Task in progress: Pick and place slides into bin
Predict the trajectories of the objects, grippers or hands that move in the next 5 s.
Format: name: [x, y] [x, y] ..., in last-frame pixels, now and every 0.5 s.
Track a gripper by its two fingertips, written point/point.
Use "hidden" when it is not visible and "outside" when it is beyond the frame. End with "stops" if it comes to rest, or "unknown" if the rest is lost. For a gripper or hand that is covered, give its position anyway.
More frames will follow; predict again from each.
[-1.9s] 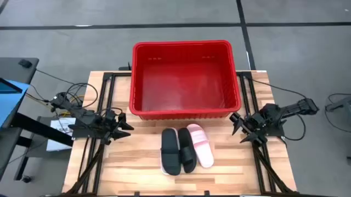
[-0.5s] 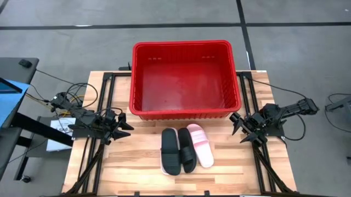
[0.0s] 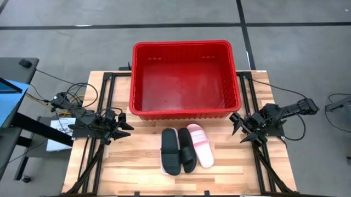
robot's left gripper: [134, 130]/[131, 135] [134, 130]/[131, 135] [134, 130]/[131, 135] [134, 128]/[131, 133] [120, 117]/[117, 125] [140, 117]/[139, 126] [164, 132]/[163, 141] [171, 132]/[171, 140] [167, 128]/[168, 135] stops

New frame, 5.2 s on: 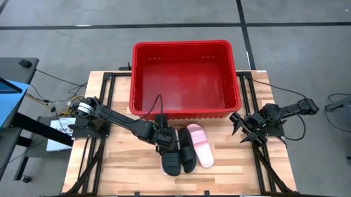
black slide sandal: [171, 152] [171, 153] [171, 153] [171, 150] [167, 146] [165, 143] [161, 136] [159, 123] [154, 98] [153, 89] [152, 84]
robot's left gripper: [168, 128]/[168, 135] [166, 130]/[166, 130] [170, 132]/[170, 132] [170, 133]/[170, 133] [166, 137]/[166, 137] [165, 134]/[165, 134] [161, 126]/[161, 126] [156, 109]/[156, 109] [148, 82]/[148, 82] [138, 62]/[138, 62] [140, 53]/[140, 53]

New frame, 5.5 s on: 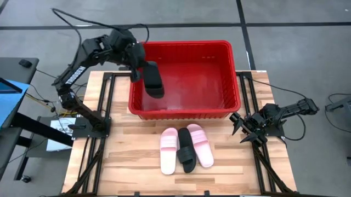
black slide sandal: [152, 79] [149, 89] stops
robot's left gripper: [148, 65]/[148, 65] [151, 81]/[151, 81] [153, 78]/[153, 78] [154, 77]/[154, 77] [144, 73]/[144, 75] [143, 94]/[143, 95] [146, 116]/[146, 117] [146, 116]/[146, 117] [147, 113]/[147, 114] stops
robot's right gripper: [240, 142]/[233, 135] [240, 142]/[233, 135] [240, 142]/[233, 135] [240, 142]/[233, 135] [240, 142]/[233, 135] [240, 142]/[233, 135] [240, 142]/[233, 135] [240, 142]/[233, 135] [243, 140]/[236, 134] [256, 119]/[248, 112] [231, 114]/[228, 107]

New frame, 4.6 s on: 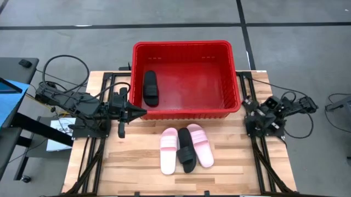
robot's left gripper: [147, 111]/[147, 112] [147, 112]/[147, 112] [147, 112]/[147, 113] [147, 116]/[147, 117] [146, 121]/[146, 122] stops
robot's right gripper: [259, 117]/[251, 109] [227, 116]/[224, 109] [216, 142]/[215, 135] [209, 161]/[211, 154] [196, 163]/[202, 161] [191, 165]/[197, 163] [193, 166]/[199, 163] [192, 164]/[198, 161] [191, 164]/[197, 161] [185, 172]/[189, 170] [188, 171]/[189, 170]

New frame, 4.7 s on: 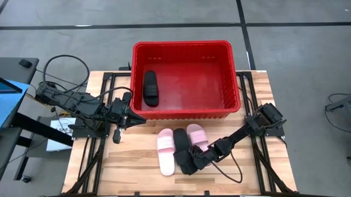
black slide sandal: [184, 152] [183, 152] [183, 152] [189, 137] [194, 123] [197, 118] stops
robot's left gripper: [146, 121]/[146, 122] [146, 121]/[146, 122] [146, 124]/[146, 124] [151, 119]/[151, 121] [165, 100]/[165, 104] [185, 94]/[185, 101] [186, 99]/[186, 106] [184, 96]/[184, 106] [189, 99]/[188, 110] [192, 101]/[191, 109] [191, 103]/[191, 105]
robot's right gripper: [187, 171]/[188, 170] [187, 171]/[188, 171] [187, 167]/[188, 166] [196, 151]/[197, 150] [201, 135]/[202, 134] [206, 129]/[206, 128] stops

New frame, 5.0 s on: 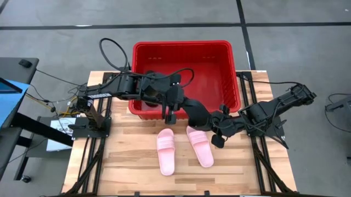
black slide sandal: [197, 116] [186, 104] [174, 92] [163, 80] [166, 71] [167, 68] [167, 71] [169, 78] [167, 84] [166, 89] [167, 88]
robot's left gripper: [191, 103]/[191, 105] [189, 104]/[189, 106] [169, 84]/[169, 86] [159, 68]/[159, 70] [159, 50]/[160, 51] [163, 55]/[163, 56] [163, 57]/[163, 58] [166, 64]/[166, 65] [166, 70]/[166, 71] [165, 75]/[166, 76] [166, 73]/[166, 74]
robot's right gripper: [206, 128]/[207, 126] [208, 134]/[210, 124] [213, 123]/[218, 114] [224, 90]/[231, 84] [229, 78]/[237, 71] [231, 69]/[237, 60] [223, 68]/[228, 58] [224, 65]/[229, 55] [225, 64]/[229, 54] stops

